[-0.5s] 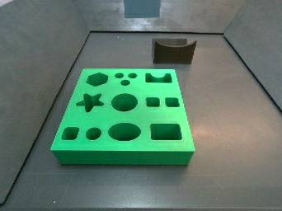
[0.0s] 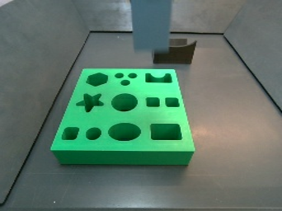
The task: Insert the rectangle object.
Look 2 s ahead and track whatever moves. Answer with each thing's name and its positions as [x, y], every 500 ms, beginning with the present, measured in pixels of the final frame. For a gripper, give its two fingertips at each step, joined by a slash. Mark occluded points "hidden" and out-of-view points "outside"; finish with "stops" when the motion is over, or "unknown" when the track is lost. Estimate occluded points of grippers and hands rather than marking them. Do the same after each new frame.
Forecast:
blue rectangular block: [152, 18] [172, 70] [171, 84] [171, 98] [170, 108]
robot gripper: [132, 5]/[171, 6] [149, 72]/[194, 71] [149, 85]/[193, 85] [149, 99]/[191, 98] [149, 110]/[190, 109]

